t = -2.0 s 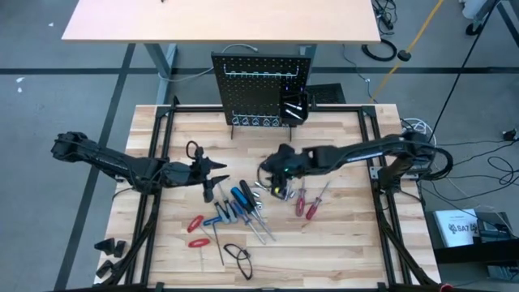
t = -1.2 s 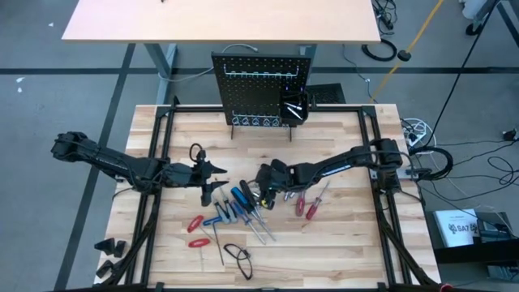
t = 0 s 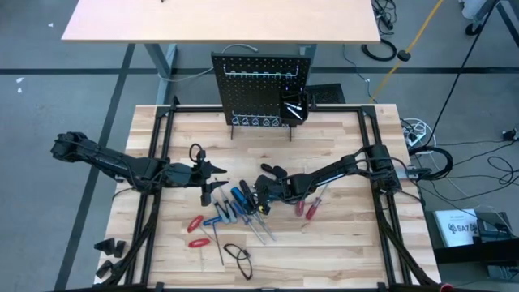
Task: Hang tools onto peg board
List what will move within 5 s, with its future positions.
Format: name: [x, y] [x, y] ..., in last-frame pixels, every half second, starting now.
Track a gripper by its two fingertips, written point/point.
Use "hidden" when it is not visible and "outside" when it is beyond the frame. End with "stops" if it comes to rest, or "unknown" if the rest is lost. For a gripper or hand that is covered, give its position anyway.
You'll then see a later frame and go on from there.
long silver socket: [261, 186] [261, 186] [260, 166] [285, 121] [287, 113] [289, 105] [291, 103] [293, 106] stops
robot's left gripper: [227, 171]/[229, 182] [227, 171]/[229, 182] [227, 172]/[229, 182] [228, 163]/[231, 174] [226, 159]/[229, 169] [219, 153]/[222, 163] [217, 151]/[221, 162] [217, 152]/[221, 162] [218, 153]/[221, 164] [223, 171]/[223, 182] [243, 178]/[243, 189]
robot's right gripper: [262, 190]/[263, 189] [262, 187]/[262, 185] [263, 166]/[264, 165] [286, 124]/[288, 122] [292, 107]/[293, 105] [292, 104]/[293, 103] [291, 105]/[294, 102] [288, 108]/[292, 104] [275, 146]/[277, 142] [277, 182]/[278, 178] [283, 192]/[284, 188]

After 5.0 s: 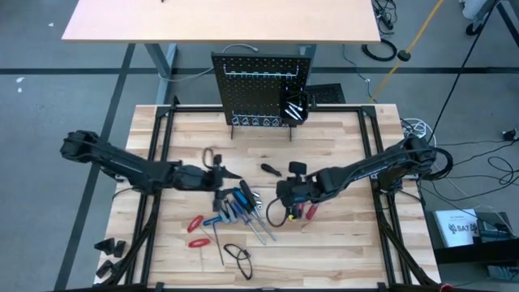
robot's left gripper: [243, 178]/[243, 189] [257, 180]/[256, 190] [261, 188]/[259, 198] [257, 188]/[255, 197] [256, 190]/[255, 195] [257, 191]/[256, 194] [258, 199]/[257, 202] [254, 190]/[253, 193] stops
robot's right gripper: [283, 192]/[284, 188] [292, 201]/[292, 197] [292, 201]/[292, 197] [290, 199]/[290, 195] [289, 199]/[289, 195] [287, 199]/[287, 195] [274, 200]/[274, 196] [262, 195]/[261, 191] [261, 190]/[260, 184] [260, 198]/[256, 187] [255, 197]/[251, 186]

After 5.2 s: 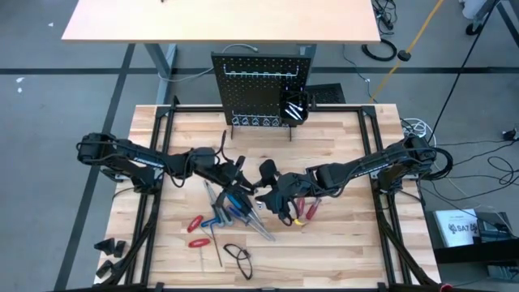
small silver socket: [256, 191] [255, 191] [268, 161] [281, 131] [287, 111] [289, 109] hidden hidden hidden hidden hidden
robot's left gripper: [255, 190]/[254, 194] [255, 191]/[254, 195] [255, 185]/[252, 192] [253, 181]/[251, 189] [253, 183]/[251, 190] [253, 183]/[251, 190] [253, 183]/[251, 190] [253, 183]/[250, 191] [254, 190]/[252, 199] [259, 201]/[257, 208] [262, 203]/[260, 211]
robot's right gripper: [255, 197]/[251, 187] [254, 193]/[252, 190] [258, 181]/[257, 178] [281, 136]/[282, 132] [289, 113]/[291, 110] [289, 113]/[292, 108] [288, 116]/[293, 108] [282, 166]/[283, 157] [277, 196]/[276, 187] [272, 198]/[271, 189] [274, 189]/[273, 180]

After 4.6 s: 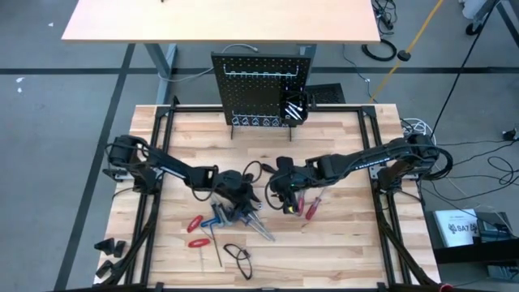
small silver socket: [259, 203] [259, 203] [259, 203] [259, 203] [260, 205] [260, 204] [260, 198] [259, 184] [262, 172] [262, 172] [266, 174]
robot's left gripper: [260, 203]/[257, 211] [261, 203]/[259, 210] [262, 203]/[260, 211] [262, 204]/[260, 212] [261, 207]/[260, 211] [260, 206]/[260, 209] [261, 200]/[261, 203] [259, 176]/[258, 180] [261, 171]/[261, 174] [262, 170]/[262, 174] [267, 173]/[267, 176]
robot's right gripper: [272, 195]/[271, 186] [275, 187]/[274, 178] [277, 181]/[276, 172] [276, 181]/[276, 172] [277, 181]/[277, 172] [277, 181]/[277, 172] [276, 186]/[276, 177] [263, 193]/[262, 183] [261, 183]/[261, 174] stops

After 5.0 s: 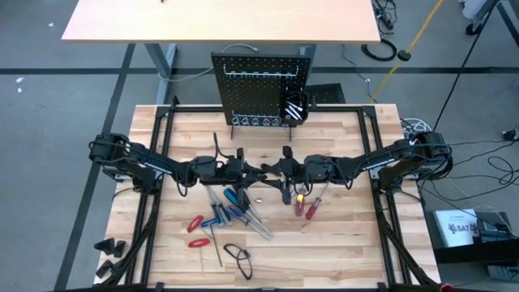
small silver socket: [266, 174] [266, 174] [264, 173] [262, 171] [272, 154] [285, 124] [294, 105] [296, 101] hidden hidden [299, 113]
robot's left gripper: [267, 173]/[267, 176] [267, 172]/[267, 176] [267, 171]/[267, 176] [265, 169]/[265, 180] [249, 173]/[248, 186] [248, 173]/[247, 185] [248, 173]/[247, 185] [248, 173]/[247, 185] [248, 173]/[247, 185] [249, 183]/[247, 195] [258, 195]/[255, 206]
robot's right gripper: [261, 180]/[261, 171] [261, 178]/[261, 171] [261, 175]/[261, 172] [262, 173]/[262, 170] [269, 158]/[270, 155] [293, 120]/[294, 118] [295, 107]/[297, 105] [296, 104]/[299, 101] [293, 107]/[299, 99] [287, 119]/[292, 111] [283, 179]/[285, 170]

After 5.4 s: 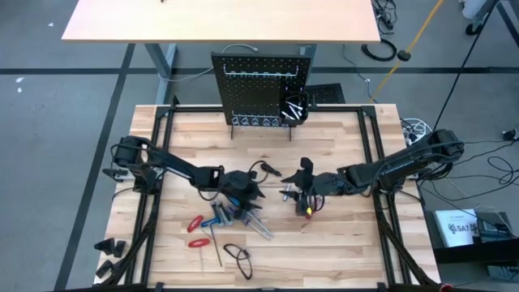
robot's left gripper: [265, 197]/[262, 208] [262, 202]/[258, 212] [260, 205]/[257, 212] [259, 205]/[258, 209] [262, 204]/[260, 206] [263, 206]/[262, 210] [260, 212]/[258, 215] [261, 208]/[260, 211] [262, 204]/[261, 208] [262, 204]/[261, 208] [263, 196]/[260, 204]
robot's right gripper: [280, 192]/[281, 182] [280, 192]/[281, 182] [279, 191]/[280, 182] [279, 191]/[280, 182] [279, 192]/[280, 182] [269, 207]/[269, 198] [262, 213]/[259, 205] [259, 211]/[258, 203] [259, 209]/[257, 201] [259, 206]/[258, 204] [258, 204]/[258, 204]

